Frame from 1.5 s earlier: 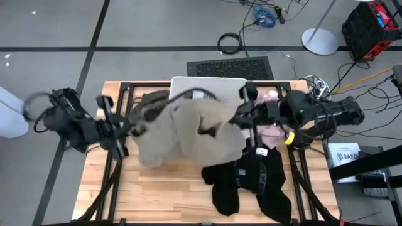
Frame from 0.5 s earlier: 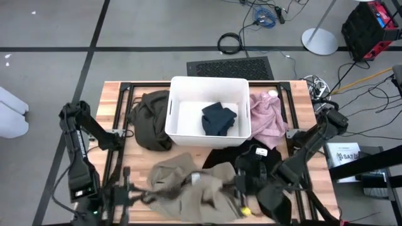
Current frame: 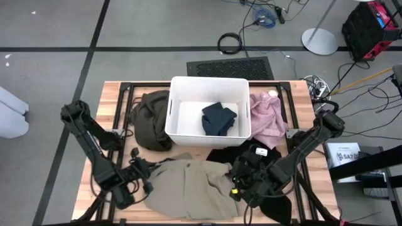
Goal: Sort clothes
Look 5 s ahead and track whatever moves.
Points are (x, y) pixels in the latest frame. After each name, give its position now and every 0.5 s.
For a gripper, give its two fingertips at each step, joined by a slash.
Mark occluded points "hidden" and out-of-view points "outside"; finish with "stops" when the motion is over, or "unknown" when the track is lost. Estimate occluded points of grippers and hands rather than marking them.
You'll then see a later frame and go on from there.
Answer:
khaki shorts: (191, 188) (190, 188) (190, 188) (189, 188) (189, 188) (189, 188) (184, 187) (176, 184) (171, 184) stops
robot's left gripper: (161, 163)/(161, 164) (161, 156)/(161, 157) (161, 155)/(164, 162) (164, 149)/(167, 157) (164, 149)/(167, 158) (164, 149)/(167, 158) (158, 156)/(160, 166) (152, 164)/(153, 174) (150, 159)/(151, 169) stops
robot's right gripper: (226, 172)/(226, 172) (226, 171)/(226, 171) (230, 185)/(234, 179) (234, 188)/(240, 181) (231, 184)/(237, 177) (232, 183)/(232, 183) (209, 179)/(209, 179) (170, 168)/(170, 168) (164, 168)/(164, 168) (156, 176)/(157, 170) (159, 181)/(160, 169)

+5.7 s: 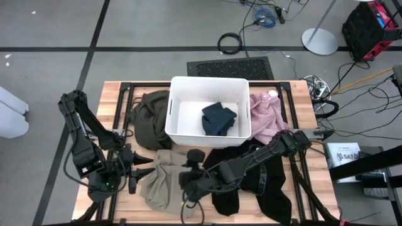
khaki shorts: (171, 185) (171, 185) (171, 185) (171, 185) (171, 185) (171, 184) (171, 184) (170, 184) (169, 184) (162, 187) (165, 173)
robot's left gripper: (154, 161)/(156, 169) (155, 157)/(158, 164) (152, 160)/(156, 165) (155, 167)/(159, 172) (152, 163)/(155, 166) (152, 162)/(155, 167) (150, 162)/(154, 166) (154, 165)/(157, 168) (165, 172)/(165, 173) (167, 176)/(167, 176) (168, 167)/(168, 167)
robot's right gripper: (182, 176)/(182, 165) (211, 164)/(215, 154) (223, 168)/(228, 158) (208, 185)/(209, 175) (200, 205)/(202, 196) (197, 197)/(201, 192) (196, 191)/(201, 188) (186, 181)/(191, 178) (179, 179)/(180, 177) (167, 185)/(167, 185) (175, 165)/(175, 165)

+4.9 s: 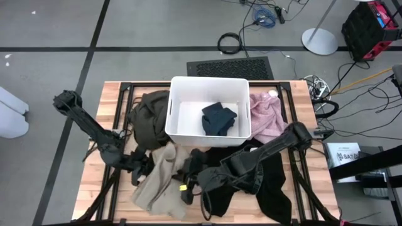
khaki shorts: (163, 182) (176, 138) (195, 84) (208, 103) (211, 110) (207, 110) (204, 111) (200, 114) (198, 119) stops
robot's left gripper: (167, 172)/(167, 172) (172, 136)/(172, 136) (192, 86)/(192, 86) (201, 106)/(201, 106) (191, 107)/(191, 108) (188, 100)/(190, 103) (170, 87)/(172, 92) (169, 87)/(171, 91) (173, 90)/(176, 95) stops
robot's right gripper: (171, 172)/(171, 172) (183, 126)/(183, 126) (204, 76)/(204, 76) (221, 101)/(221, 101) (220, 101)/(220, 101) (216, 102)/(216, 102) (212, 102)/(212, 102) (197, 111)/(197, 111) (193, 124)/(193, 124) (189, 120)/(190, 116) (193, 113)/(195, 102)

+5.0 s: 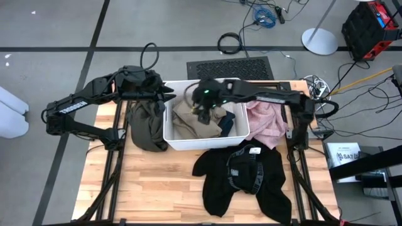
pink shirt: (265, 119) (265, 119) (265, 119) (265, 119) (265, 119) (265, 115) (266, 106) (269, 99) (265, 141) (253, 152) (242, 163)
robot's left gripper: (173, 90)/(176, 95) (174, 99)/(176, 104) (172, 107)/(173, 113) (171, 106)/(172, 111) (171, 106)/(172, 111) (171, 106)/(172, 111) (171, 105)/(173, 110) (174, 109)/(174, 115) (179, 119)/(177, 125) (181, 166)/(178, 172) (164, 167)/(159, 170)
robot's right gripper: (193, 113)/(195, 102) (232, 91)/(238, 81) (264, 99)/(268, 90) (262, 105)/(263, 96) (266, 105)/(267, 105) (266, 93)/(266, 93) (282, 69)/(282, 69) (287, 63)/(287, 63) (308, 102)/(308, 102) (220, 161)/(220, 161) (217, 179)/(217, 179)

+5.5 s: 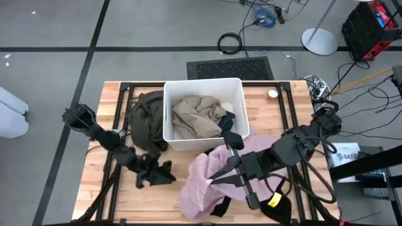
robot's left gripper: (176, 181)/(172, 183) (179, 187)/(175, 190) (184, 195)/(179, 197) (188, 198)/(186, 200) (171, 207)/(171, 207) (158, 196)/(158, 196) (155, 190)/(155, 190) stops
robot's right gripper: (209, 182)/(209, 182) (207, 184)/(207, 184) (204, 186)/(204, 186) (204, 191)/(204, 191) (210, 191)/(209, 189) (222, 205)/(222, 196) (208, 208)/(208, 198) (209, 209)/(209, 201) (209, 202)/(210, 194) (211, 203)/(212, 196) (205, 185)/(205, 185)

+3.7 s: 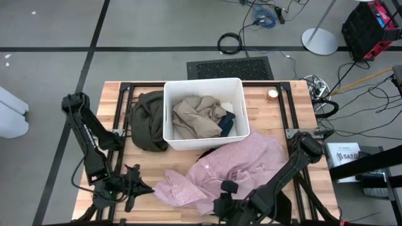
pink shirt: (223, 174) (223, 173) (223, 173) (219, 170) (201, 155) (204, 153) (218, 172) (222, 178) stops
robot's left gripper: (154, 191)/(154, 191) (154, 193)/(154, 193) (154, 192)/(154, 192) (154, 198)/(154, 198) (121, 175)/(121, 175) (111, 148)/(111, 148) (159, 185)/(159, 185) (181, 199)/(181, 199) (180, 202)/(180, 202) (180, 203)/(180, 203) (183, 199)/(183, 201)
robot's right gripper: (213, 209)/(214, 202) (211, 201)/(212, 193) (208, 196)/(209, 189) (201, 184)/(201, 184) (221, 150)/(221, 150) (205, 134)/(205, 134) (245, 173)/(245, 173) (240, 193)/(240, 187) (197, 215)/(194, 200) (187, 212)/(185, 198) (187, 201)/(187, 198)

